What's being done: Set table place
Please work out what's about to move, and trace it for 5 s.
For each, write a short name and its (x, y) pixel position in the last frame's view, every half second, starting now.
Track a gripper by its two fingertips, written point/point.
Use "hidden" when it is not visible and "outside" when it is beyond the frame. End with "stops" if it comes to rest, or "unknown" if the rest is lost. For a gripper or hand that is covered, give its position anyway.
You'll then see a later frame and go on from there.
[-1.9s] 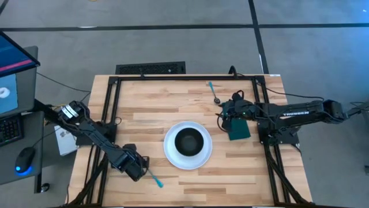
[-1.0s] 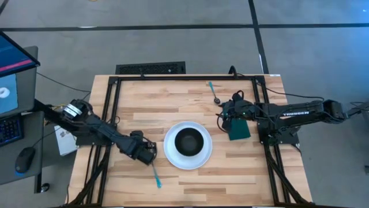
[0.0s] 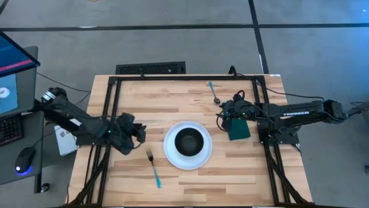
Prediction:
fork with teal handle: (154, 169) (154, 169) (154, 169) (154, 169) (154, 169) (154, 170) (155, 170) (155, 171) (160, 163) (166, 152) (175, 144)
robot's left gripper: (142, 124)/(146, 126) (146, 136)/(147, 139) (144, 141)/(146, 144) (144, 143)/(146, 146) (146, 145)/(147, 148) (148, 148)/(149, 151) (149, 150)/(150, 153) (153, 152)/(153, 155) (154, 153)/(154, 153) (157, 147)/(157, 147) (168, 122)/(168, 122)
robot's right gripper: (216, 114)/(219, 106) (214, 111)/(217, 105) (213, 112)/(216, 105) (210, 118)/(213, 111) (209, 120)/(211, 112) (209, 120)/(211, 112) (209, 120)/(211, 112) (209, 120)/(211, 112) (209, 120)/(211, 112) (209, 119)/(211, 113) (209, 128)/(210, 122)

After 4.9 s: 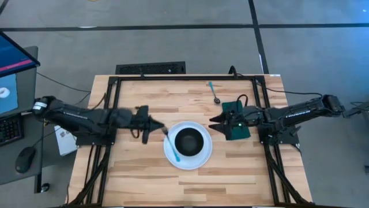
fork with teal handle: (171, 144) (192, 144) (209, 144) (210, 144) (211, 144) (213, 145) (216, 147) (218, 147) (217, 145) stops
robot's left gripper: (164, 126)/(164, 126) (191, 122)/(191, 122) (211, 124)/(211, 124) (212, 124)/(212, 124) (214, 125)/(214, 125) (213, 125)/(213, 126) (212, 117)/(211, 120) (197, 117)/(198, 121) (180, 114)/(180, 118) (170, 116)/(171, 120) (170, 117)/(171, 120)
robot's right gripper: (209, 125)/(210, 119) (212, 140)/(212, 133) (212, 135)/(213, 129) (211, 131)/(212, 125) (211, 129)/(211, 127) (211, 129)/(211, 129) (213, 131)/(213, 131) (217, 132)/(217, 132) (217, 128)/(217, 127) (214, 130)/(214, 129) (215, 130)/(215, 130)

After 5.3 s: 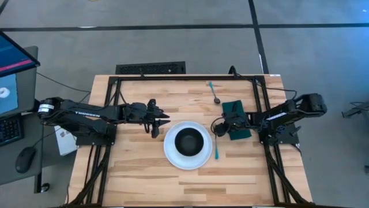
dark green napkin: (236, 120) (236, 121) (236, 121) (236, 121) (237, 121) (237, 122) (238, 123) (238, 125) (238, 127) stops
robot's left gripper: (170, 117)/(171, 120) (169, 118)/(170, 122) (169, 122)/(170, 125) (169, 123)/(169, 127) (169, 123)/(169, 127) (169, 125)/(169, 129) (168, 127)/(168, 131) (168, 131)/(168, 135) stops
robot's right gripper: (215, 130)/(216, 129) (215, 130)/(217, 129) (213, 130)/(217, 130) (215, 130)/(217, 129) (215, 130)/(217, 129) (215, 130)/(218, 129) (215, 132)/(218, 132) (216, 136)/(218, 136) (217, 143)/(219, 143) (218, 153)/(220, 152) (219, 157)/(221, 157)

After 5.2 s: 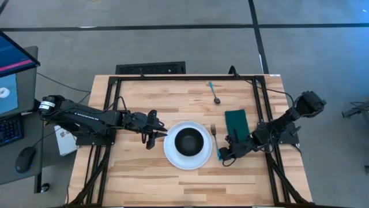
robot's right gripper: (219, 158)/(221, 157) (219, 158)/(221, 157) (217, 159)/(219, 158) (219, 155)/(221, 154) (216, 123)/(218, 121) (219, 106)/(221, 106) (217, 104)/(221, 104) (215, 100)/(221, 101) (216, 100)/(221, 101) (218, 100)/(219, 100) (219, 100)/(219, 100)

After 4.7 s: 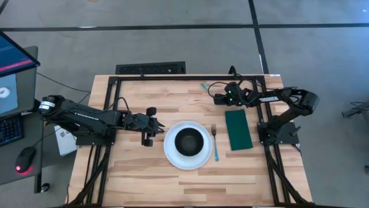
spoon with teal handle: (210, 94) (209, 95) (195, 98) (179, 120) (177, 125) (179, 122) (180, 121) stops
robot's left gripper: (165, 127)/(165, 131) (165, 127)/(165, 131) (165, 123)/(165, 126) (164, 123)/(164, 126) (163, 122)/(163, 126) (165, 119)/(165, 123) (165, 116)/(166, 119) (168, 118)/(168, 122) (170, 118)/(170, 122) (170, 116)/(171, 119) (170, 114)/(171, 118)
robot's right gripper: (219, 100)/(219, 100) (218, 101)/(218, 101) (208, 101)/(208, 101) (193, 121)/(193, 121) (191, 126)/(191, 126) (193, 123)/(193, 123) stops

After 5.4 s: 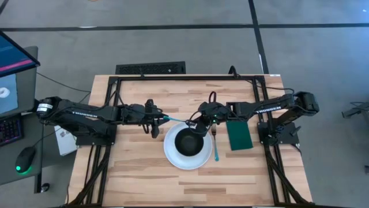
spoon with teal handle: (180, 120) (180, 121) (179, 123) (180, 125) (181, 129) (182, 133) (182, 132) (185, 137) stops
robot's left gripper: (169, 116)/(170, 120) (169, 118)/(169, 118) (170, 122)/(170, 122) (168, 123)/(168, 123) (170, 125)/(170, 125) (175, 127)/(175, 127) (176, 123)/(177, 124) (177, 120)/(177, 120) (178, 117)/(178, 119) (163, 86)/(165, 90) (140, 88)/(143, 92)
robot's right gripper: (193, 121)/(193, 121) (193, 121)/(193, 121) (194, 125)/(194, 123) (194, 126)/(196, 120) (199, 111)/(203, 105) (200, 111)/(204, 105) (201, 112)/(204, 105) (201, 112)/(204, 105) (201, 111)/(204, 105) (207, 94)/(211, 86) (225, 101)/(229, 93)

